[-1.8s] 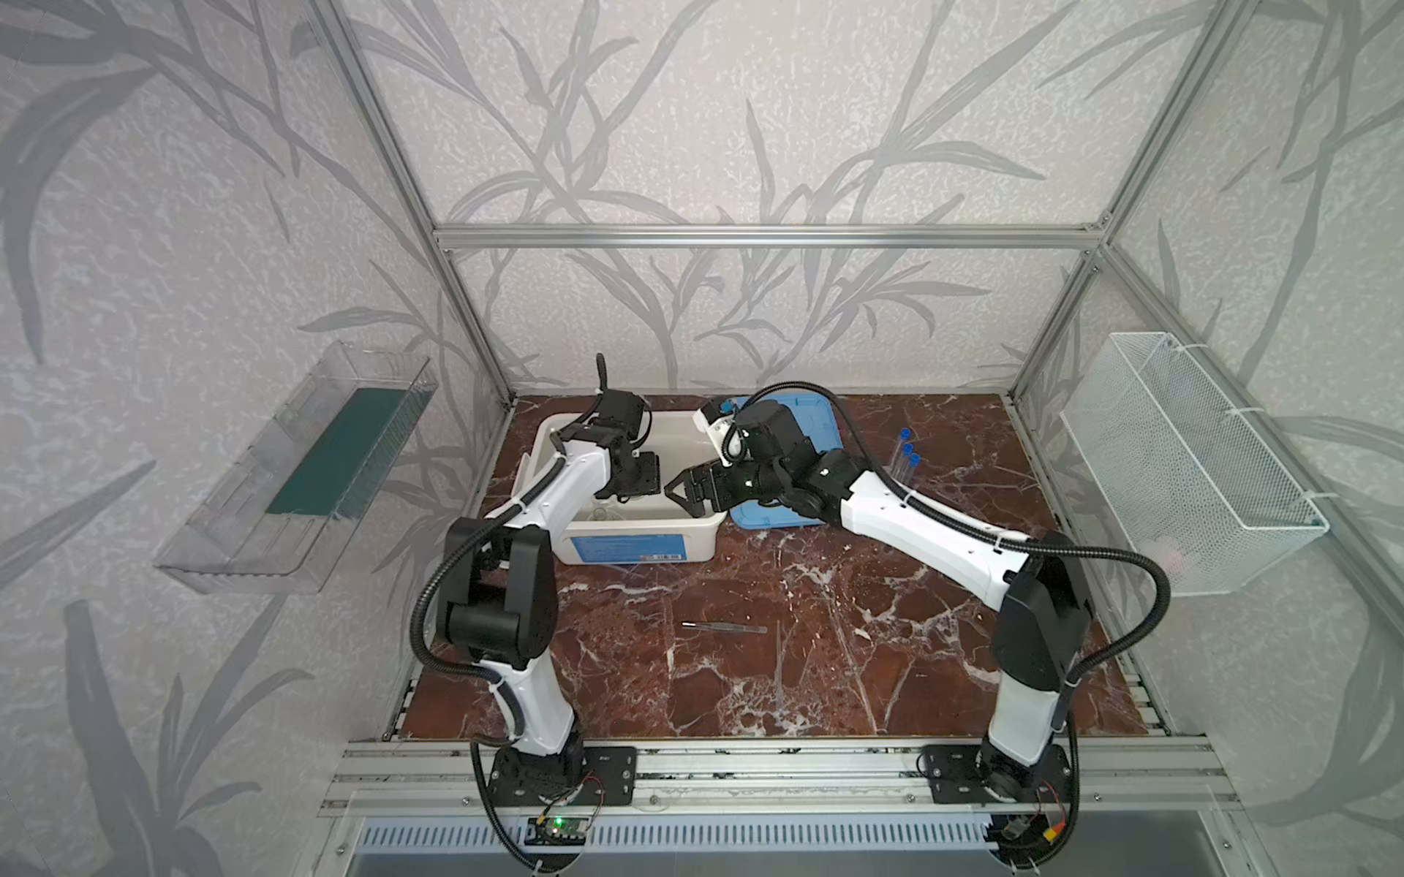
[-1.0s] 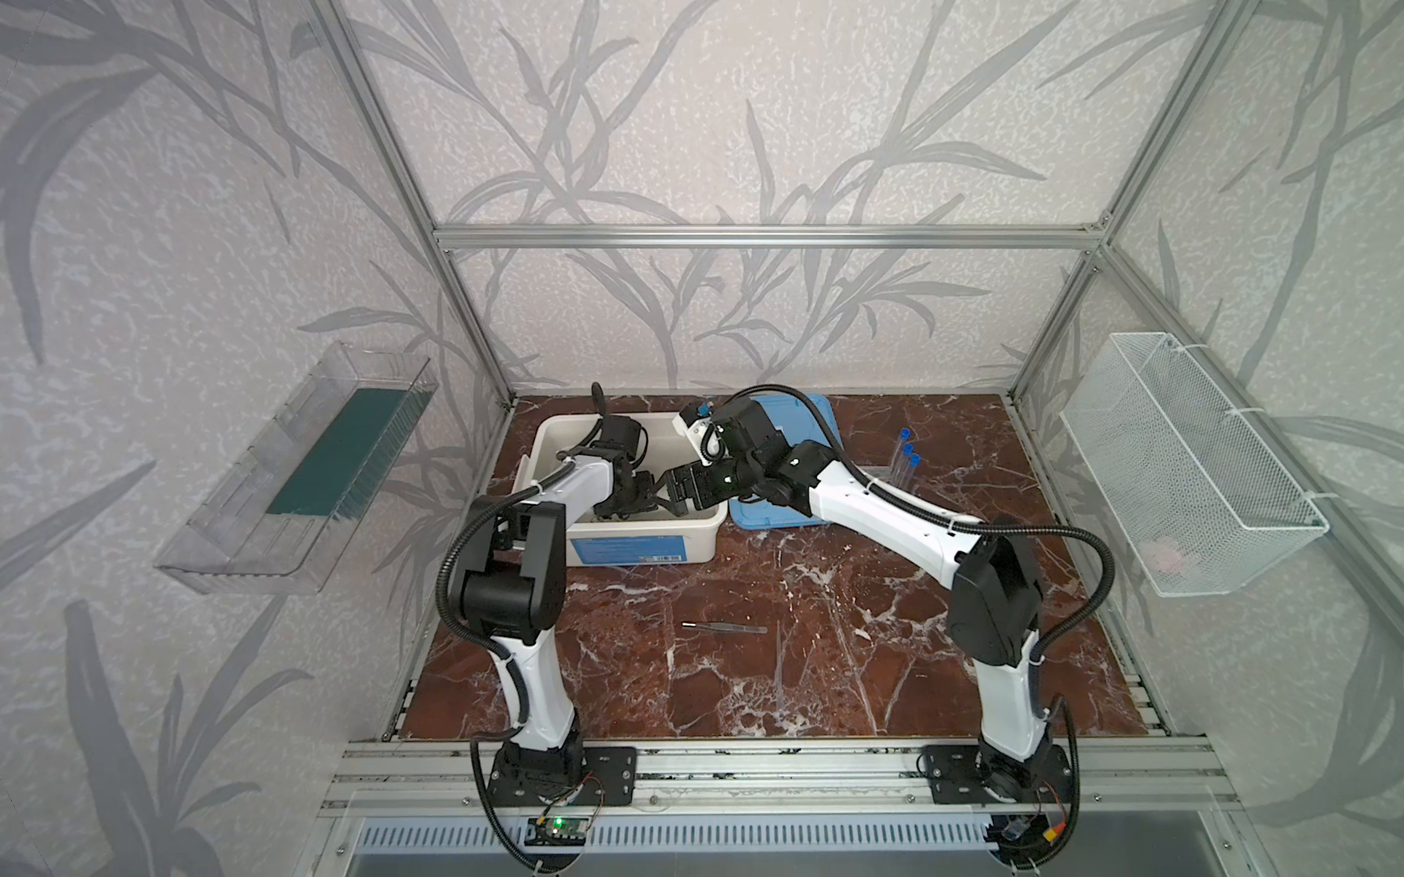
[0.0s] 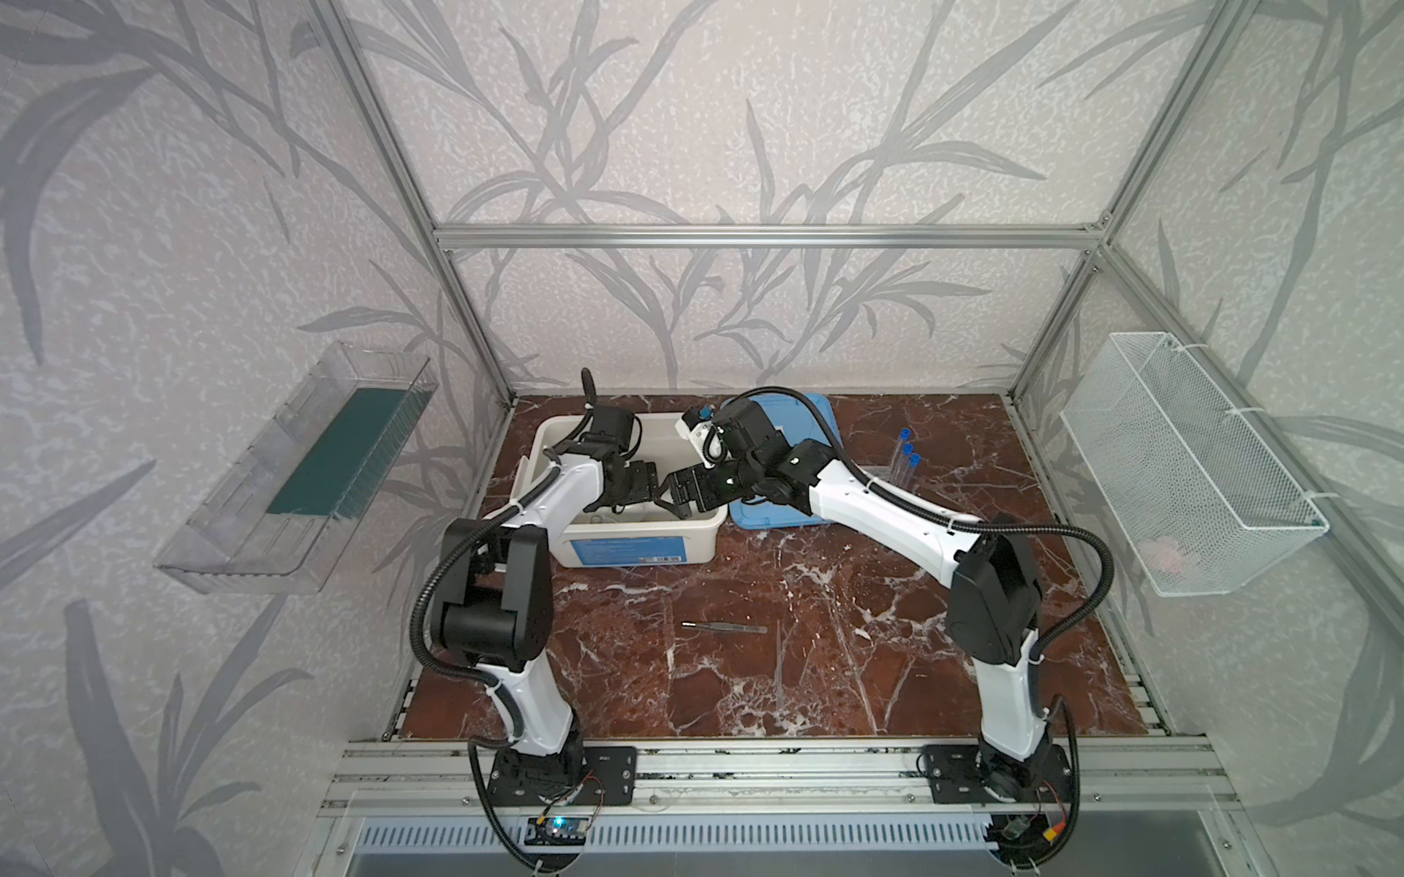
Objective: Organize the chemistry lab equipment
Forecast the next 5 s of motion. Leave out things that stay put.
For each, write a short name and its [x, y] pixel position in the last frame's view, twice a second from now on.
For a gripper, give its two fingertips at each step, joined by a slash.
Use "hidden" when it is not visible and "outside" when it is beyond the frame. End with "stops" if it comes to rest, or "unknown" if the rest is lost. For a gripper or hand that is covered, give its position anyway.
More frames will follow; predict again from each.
robot's left gripper: [605, 498]/[649, 489] [596, 451]/[647, 445] [671, 496]/[708, 517] [726, 598]/[749, 624] [721, 621]/[742, 639] [726, 629]/[745, 645] [730, 629]/[748, 643] [734, 614]/[753, 632] [734, 621]/[759, 640] [721, 639]/[746, 657] [725, 644]/[738, 651]
robot's right gripper: [656, 497]/[697, 483] [686, 479]/[729, 461] [795, 553]/[838, 528] [826, 605]/[869, 585] stops

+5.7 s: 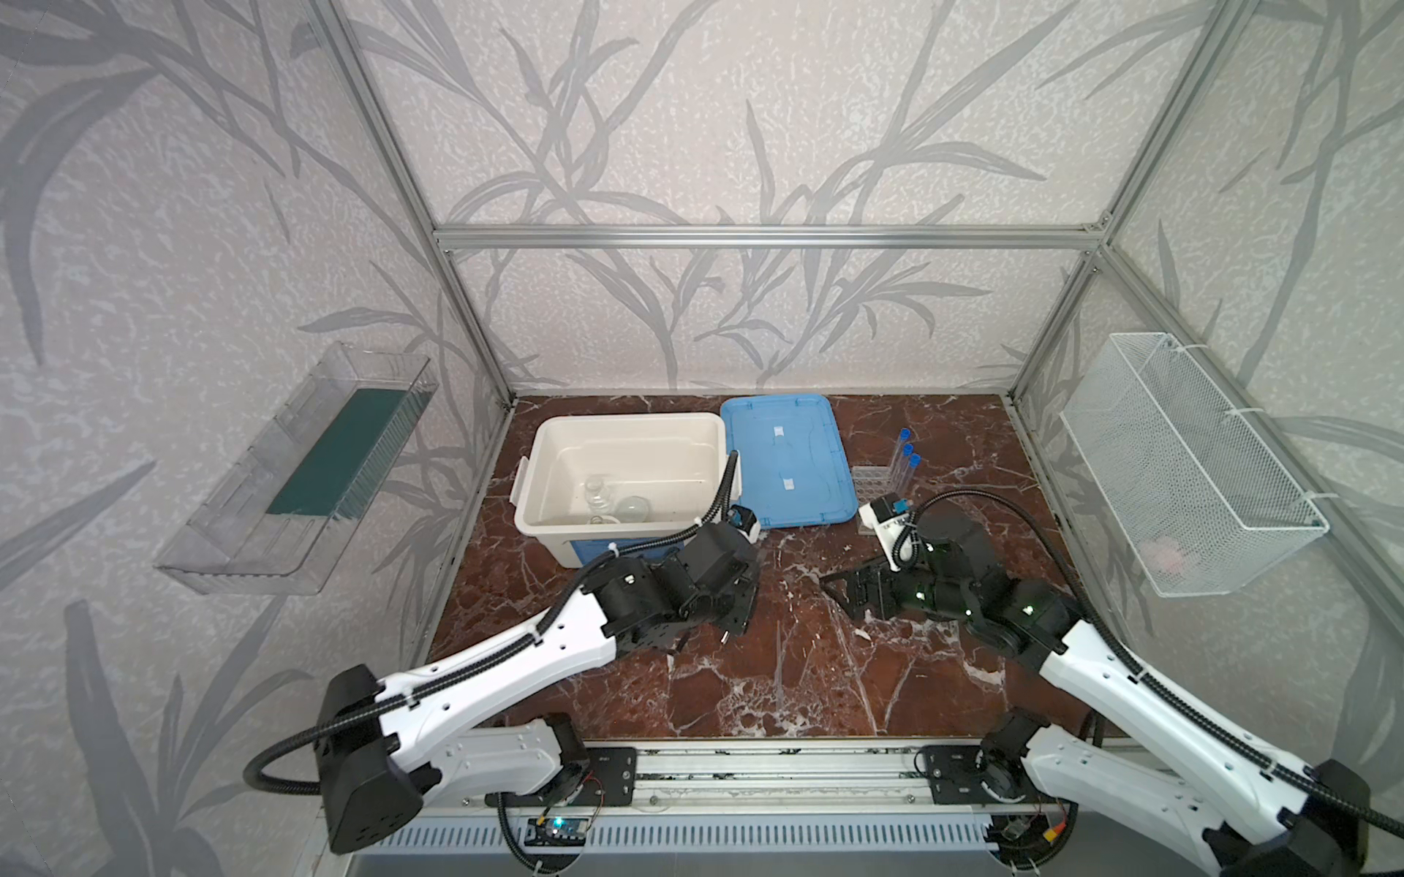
metal tweezers: [728, 627] [672, 537] [643, 485] [655, 493] [661, 502] [663, 502] hidden hidden hidden [663, 500] [663, 500]
robot's left gripper: [744, 590]/[749, 592] [660, 463]/[664, 463] [643, 461]/[646, 461] [655, 484]/[658, 484] [662, 503]/[665, 502] [659, 504]/[669, 503] [646, 496]/[671, 494] [631, 448]/[686, 438] [689, 495]/[748, 495] [716, 617]/[770, 626] [753, 654]/[786, 663]
robot's right gripper: [822, 581]/[862, 565] [757, 489]/[795, 471] [707, 475]/[746, 461] [706, 473]/[744, 459] [704, 475]/[742, 462] [703, 477]/[741, 465] [706, 478]/[745, 465] [765, 470]/[812, 453] [817, 560]/[864, 543] [833, 605]/[881, 590] [840, 611]/[891, 598]

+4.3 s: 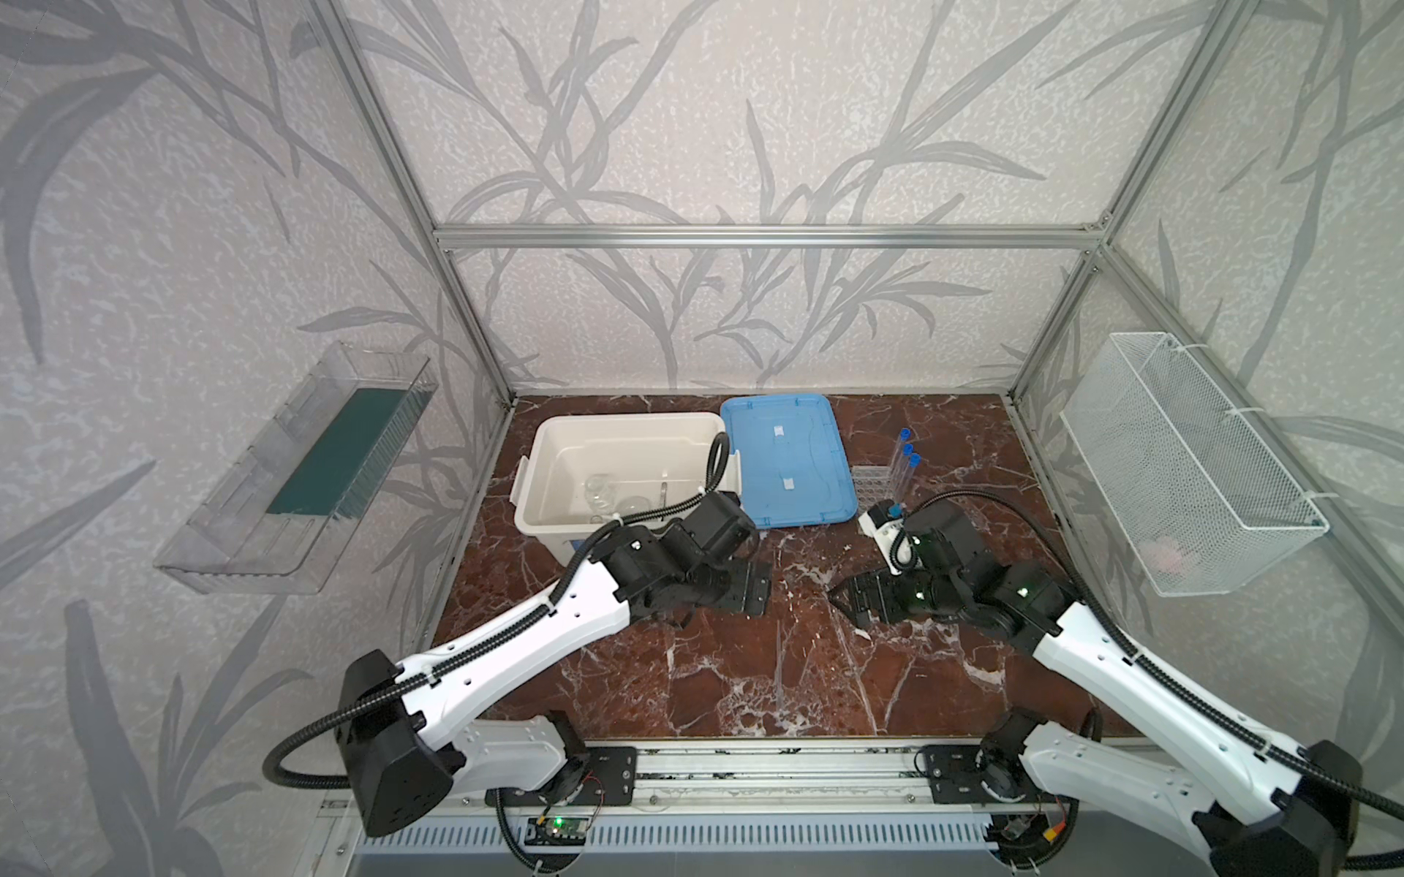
robot's left gripper: [710, 582]/[768, 590] [735, 643]/[777, 654] [771, 681]/[796, 688] [770, 692]/[785, 696] [773, 692]/[776, 693] [773, 641]/[775, 642] [681, 498]/[684, 497] [677, 486]/[679, 486] [701, 500]/[703, 499] [700, 518]/[704, 517] [695, 523]/[706, 521]
robot's right gripper: [830, 597]/[878, 582] [838, 608]/[888, 594] [841, 613]/[892, 601] [843, 620]/[893, 607] [843, 619]/[894, 606] [847, 592]/[896, 578] [802, 515]/[850, 503] [761, 468]/[807, 464] stops

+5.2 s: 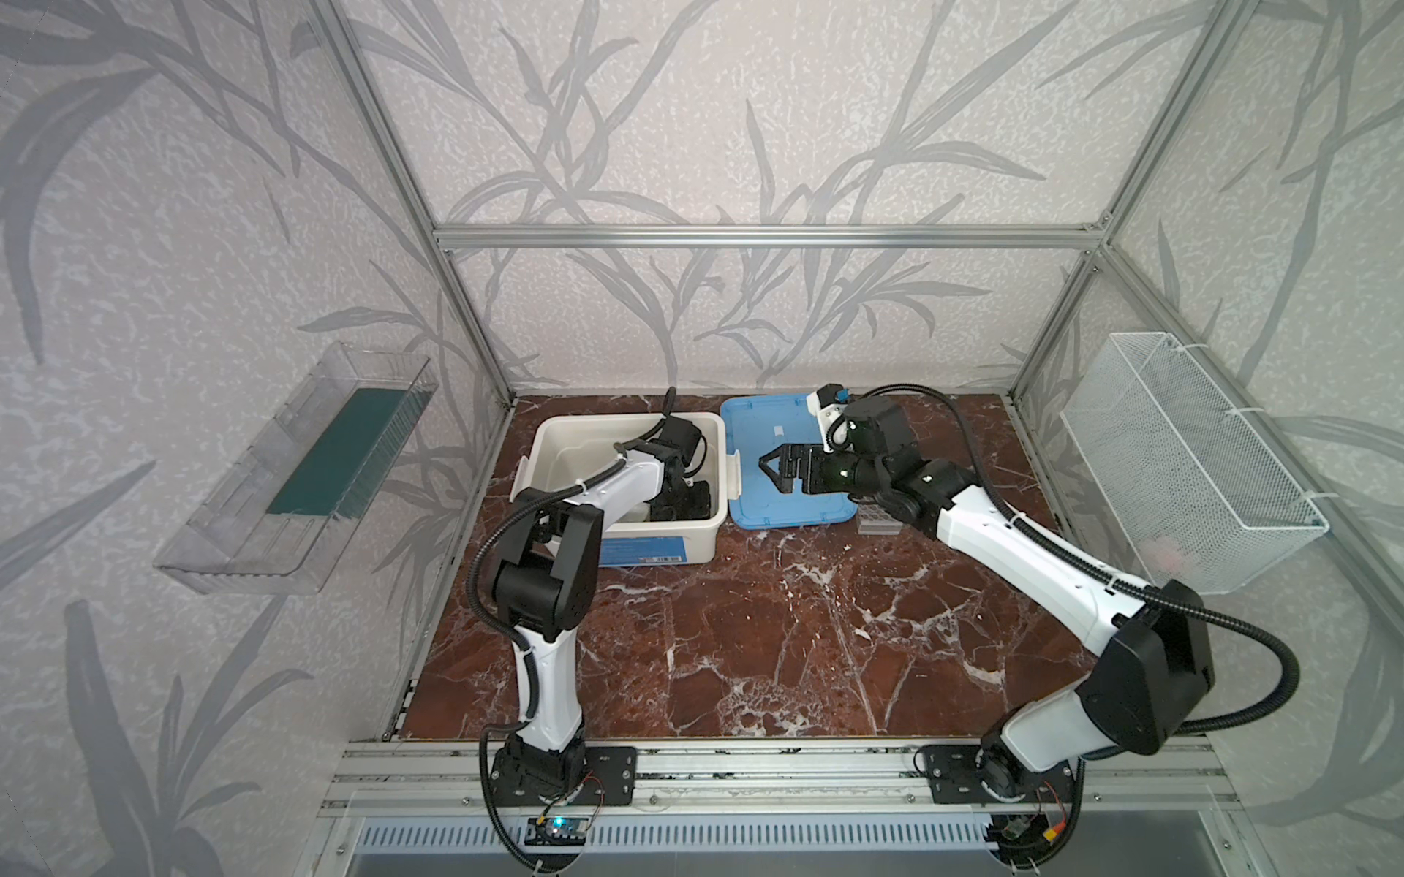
blue plastic lid: [788, 460] [788, 460] [788, 460] [788, 460] [788, 460] [788, 460] [781, 459] [774, 458] [774, 458] [778, 443] [794, 416]
robot's left gripper: [684, 523]/[707, 519] [653, 485]/[705, 476] [679, 491]/[730, 477] [721, 499]/[775, 490] [737, 518]/[790, 510] stops
robot's right gripper: [762, 461]/[808, 460] [780, 460]/[827, 460] [802, 443]/[852, 439] [804, 442]/[850, 435] [812, 452]/[847, 447] [825, 463]/[846, 460] [819, 465]/[832, 463] [821, 471]/[832, 469] [828, 467]/[830, 467] [832, 447]/[834, 447] [850, 420]/[853, 420]

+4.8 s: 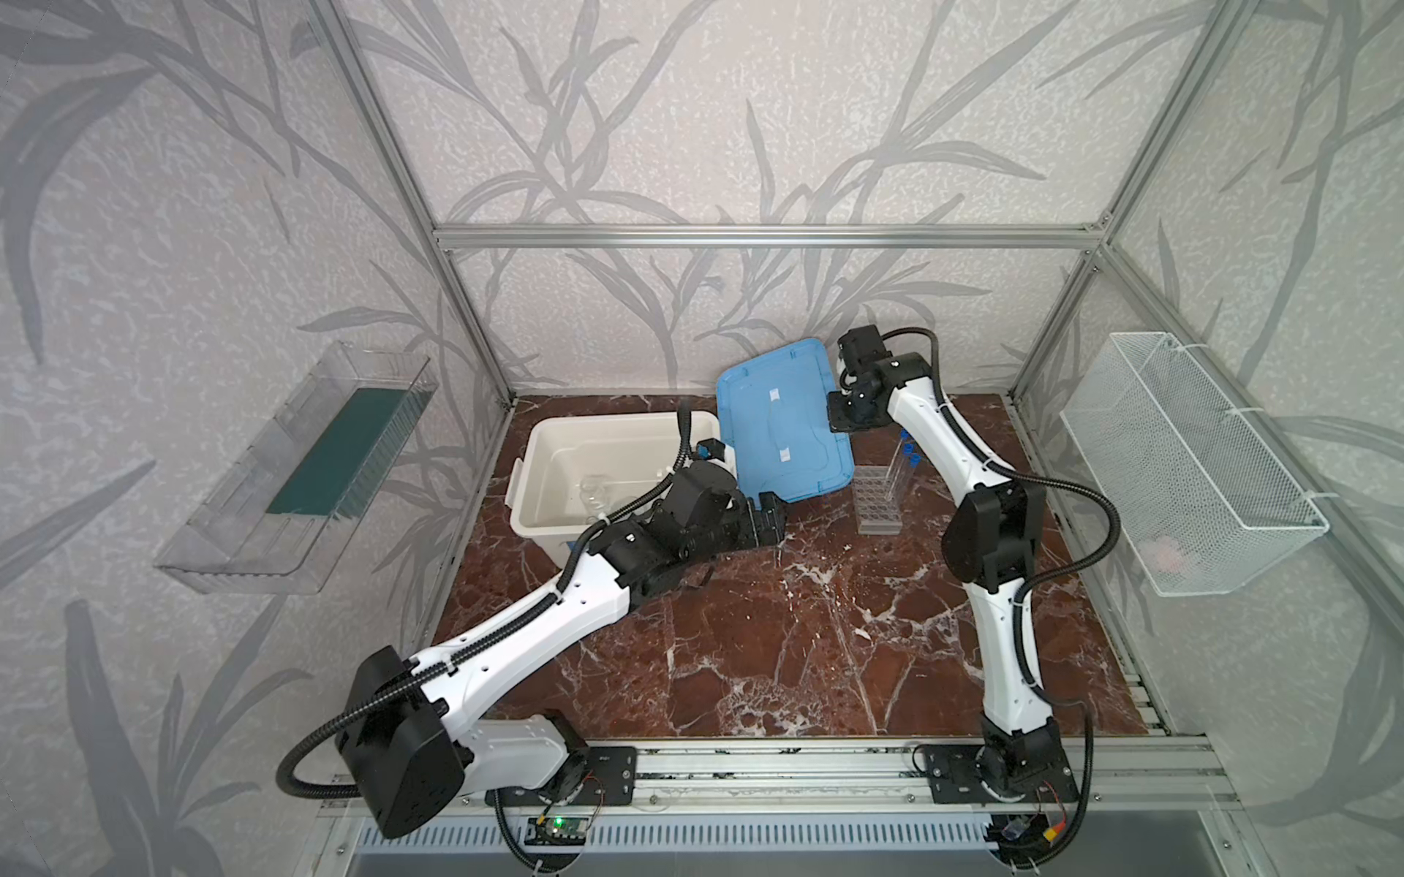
blue plastic lid: [783, 421] [810, 408] [830, 391] [833, 392] [818, 402] [782, 388] [781, 381] [767, 401] [750, 423] [734, 445] [723, 453]
robot's left gripper: [734, 517]/[787, 508] [726, 507]/[779, 500] [716, 467]/[764, 466] [737, 445]/[767, 448] [754, 448]/[762, 449] [721, 445]/[728, 447] [703, 429]/[710, 435] [698, 446]/[703, 452] [708, 472]/[712, 479] [710, 492]/[724, 509] [701, 521]/[726, 544]
robot's right gripper: [843, 422]/[845, 422] [879, 413]/[882, 413] [927, 409]/[929, 410] [920, 427]/[923, 428] [900, 432]/[902, 432] [870, 396]/[913, 407] [894, 305]/[920, 332] [844, 336]/[870, 371] [826, 377]/[842, 397] [817, 392]/[826, 406] [805, 401]/[810, 410]

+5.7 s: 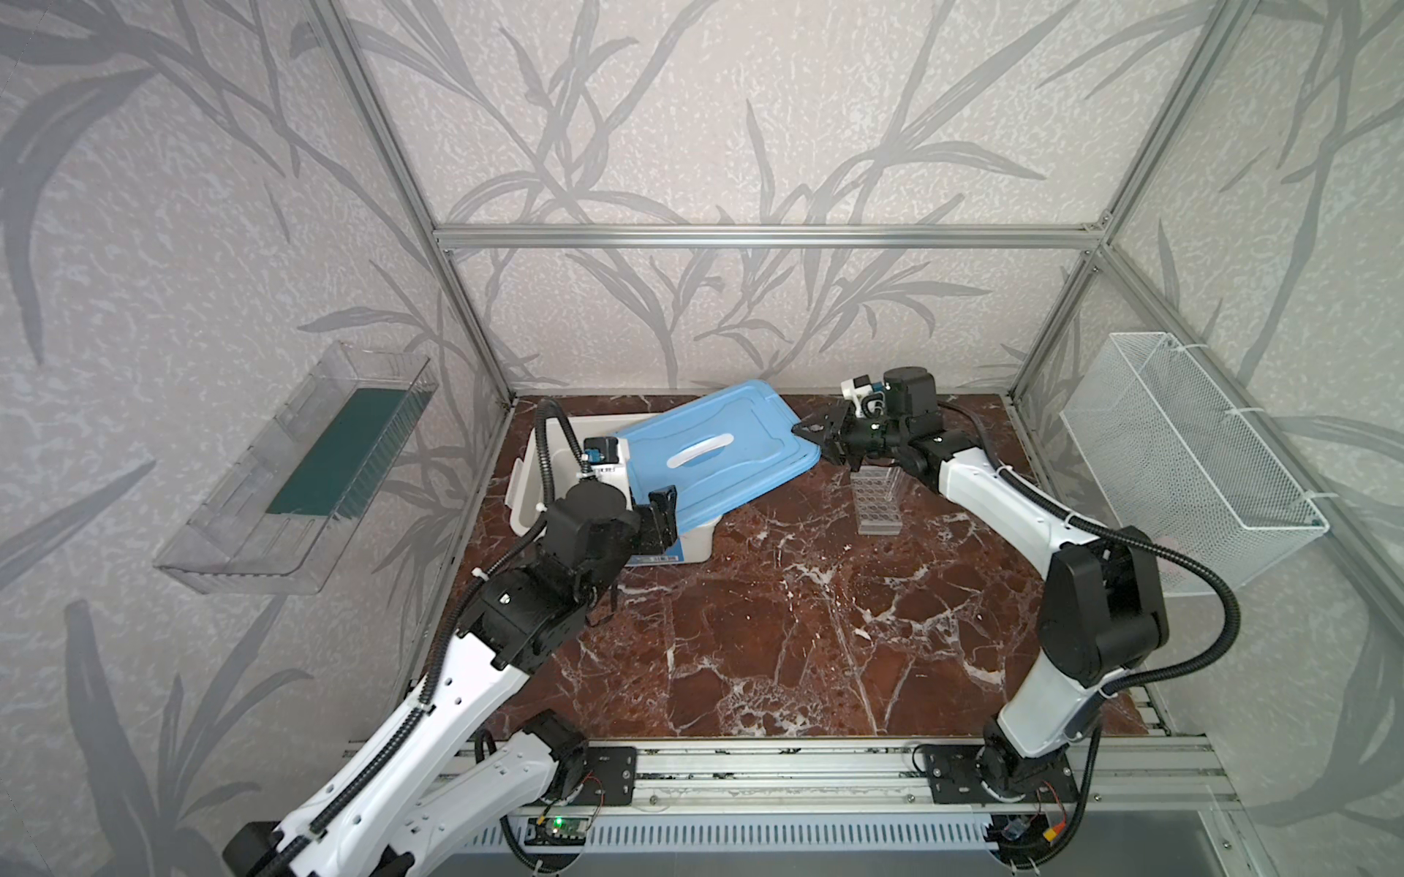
blue plastic lid: [709, 458] [684, 469] [671, 471] [656, 470] [641, 468] [631, 467] [636, 465] [642, 464] [658, 461] [678, 462] [678, 467]
white plastic bin: [621, 487] [621, 487] [621, 487] [622, 488] [622, 490] [624, 491] [631, 490] [639, 489] [656, 488] [678, 488] [680, 491]
robot's left gripper: [632, 493]/[674, 490] [581, 495]/[623, 479] [555, 493]/[599, 476] [542, 482]/[580, 466] [532, 463]/[569, 448] [515, 463]/[562, 446] [521, 465]/[563, 447] [527, 473]/[570, 451] [575, 480]/[618, 462] [583, 496]/[623, 481] [586, 498]/[625, 483]
robot's right gripper: [792, 430]/[797, 439] [775, 441]/[781, 450] [762, 447]/[769, 455] [746, 455]/[756, 464] [728, 477]/[743, 486] [707, 486]/[727, 493] [703, 485]/[728, 491] [706, 486]/[731, 493] [747, 468]/[770, 476] [759, 474]/[783, 478] [760, 480]/[785, 483]

